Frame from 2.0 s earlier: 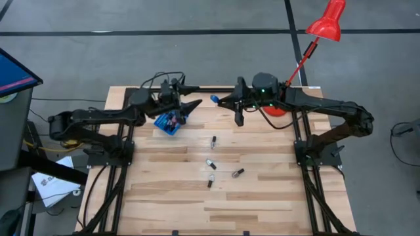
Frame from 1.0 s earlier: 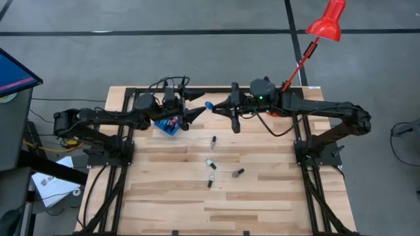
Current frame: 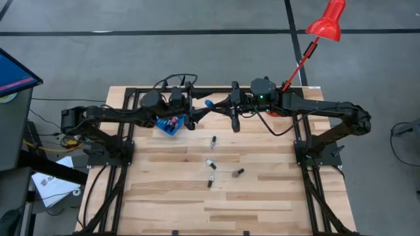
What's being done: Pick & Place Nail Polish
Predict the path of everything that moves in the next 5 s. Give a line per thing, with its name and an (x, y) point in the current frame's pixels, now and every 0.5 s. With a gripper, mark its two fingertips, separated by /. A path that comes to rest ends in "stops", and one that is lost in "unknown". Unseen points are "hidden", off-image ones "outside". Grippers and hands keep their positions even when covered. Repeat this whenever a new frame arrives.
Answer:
blue nail polish bottle: (211, 105) (211, 106) (210, 106) (202, 106) (159, 123) (148, 132) (144, 136) (160, 120) hidden hidden (173, 121)
robot's left gripper: (213, 93)/(213, 108) (214, 100)/(214, 109) (214, 102)/(214, 107) (206, 100)/(205, 106) (164, 118)/(159, 125) (141, 130)/(136, 137) (140, 133)/(134, 140) (172, 115)/(168, 122) (185, 96)/(187, 100) (179, 113)/(182, 115) (173, 118)/(176, 120)
robot's right gripper: (212, 109)/(212, 107) (213, 110)/(213, 108) (213, 111)/(213, 108) (216, 114)/(216, 103) (224, 112)/(224, 101) (224, 113)/(224, 103) stops

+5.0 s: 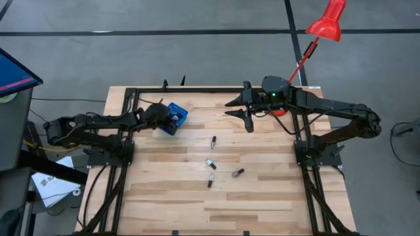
brown nail polish bottle: (238, 173) (238, 173) (238, 173) hidden hidden hidden hidden hidden hidden (201, 126) (200, 124)
robot's left gripper: (173, 118)/(176, 120) (171, 118)/(176, 121) (178, 111)/(184, 117) (174, 104)/(178, 110) (174, 106)/(177, 113) (174, 106)/(177, 113) (174, 106)/(177, 113) (174, 106)/(178, 112) (175, 106)/(178, 113) (178, 114)/(175, 125) (189, 113)/(186, 125)
robot's right gripper: (225, 112)/(225, 106) (225, 112)/(225, 106) (228, 119)/(230, 111) (234, 161)/(233, 152) (241, 172)/(238, 164) (242, 173)/(240, 165) (242, 174)/(239, 166) (240, 175)/(238, 169) (235, 169)/(234, 168) (209, 140)/(210, 138) (199, 126)/(199, 124)

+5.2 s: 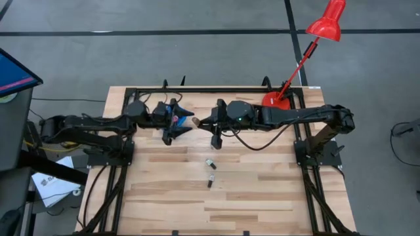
robot's left gripper: (194, 114)/(192, 128) (197, 113)/(194, 127) (197, 111)/(194, 125) (197, 113)/(195, 125) (196, 114)/(194, 123) (196, 116)/(194, 122) (196, 118)/(195, 122) (195, 120)/(195, 120) (197, 116)/(195, 127) (205, 116)/(202, 127) (205, 118)/(202, 127)

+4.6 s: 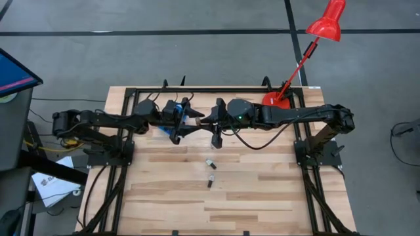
brown nail polish bottle: (199, 122) (199, 123) (199, 123) (194, 122) (180, 114) hidden hidden hidden hidden hidden (169, 119)
robot's left gripper: (205, 116)/(202, 127) (204, 118)/(202, 126) (204, 119)/(202, 124) (199, 118)/(198, 123) (179, 109)/(181, 113) (168, 114)/(171, 117) (166, 113)/(169, 116) (165, 114)/(169, 117) (165, 114)/(170, 118) (169, 110)/(177, 116) (168, 98)/(175, 103)
robot's right gripper: (198, 125)/(198, 123) (198, 127)/(198, 124) (198, 127)/(198, 125) (200, 130)/(202, 120) (207, 130)/(210, 121) (208, 131)/(210, 124) (208, 131)/(210, 124) (208, 132)/(210, 124) (208, 132)/(210, 124) (215, 128)/(221, 121) (211, 139)/(218, 135)

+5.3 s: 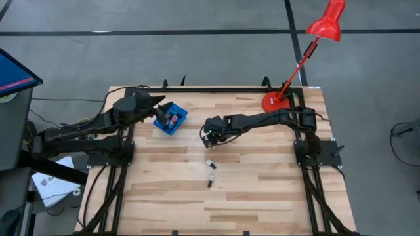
robot's left gripper: (166, 96)/(173, 102) (166, 96)/(173, 102) (166, 96)/(173, 102) (168, 98)/(174, 104) (176, 103)/(178, 109) (189, 112)/(190, 119) (194, 110)/(193, 118) (195, 114)/(193, 121) (194, 115)/(194, 119) (194, 116)/(194, 119) (192, 110)/(193, 112)
robot's right gripper: (210, 140)/(218, 137) (209, 142)/(215, 140) (213, 142)/(215, 141) (209, 138)/(210, 137) (195, 114)/(196, 113) (189, 110)/(189, 109) (188, 111)/(188, 110) (187, 111)/(188, 110) (187, 113)/(187, 112) (186, 113)/(187, 112) (197, 106)/(200, 99)

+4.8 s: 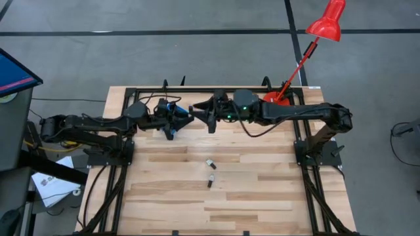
clear nail polish bottle: (191, 113) (180, 106) hidden hidden hidden (173, 118) (173, 118) (173, 118) (173, 118) hidden hidden
pale green nail polish bottle: (211, 164) (211, 164) (211, 164) (211, 164) hidden hidden hidden hidden hidden (199, 113) (199, 109)
robot's left gripper: (194, 115)/(194, 118) (181, 108)/(183, 109) (174, 110)/(176, 111) (172, 114)/(175, 116) (172, 108)/(179, 113) (168, 101)/(174, 106) (169, 102)/(175, 106) (169, 102)/(175, 106) (178, 102)/(179, 108) (180, 94)/(178, 104) (194, 103)/(191, 113)
robot's right gripper: (190, 112)/(193, 106) (203, 107)/(205, 101) (203, 114)/(205, 109) (204, 118)/(206, 113) (212, 139)/(217, 132) (212, 164)/(217, 157) (211, 169)/(216, 161) (216, 165)/(217, 164) (203, 140)/(204, 138) (201, 115)/(202, 114) (201, 114)/(202, 113)

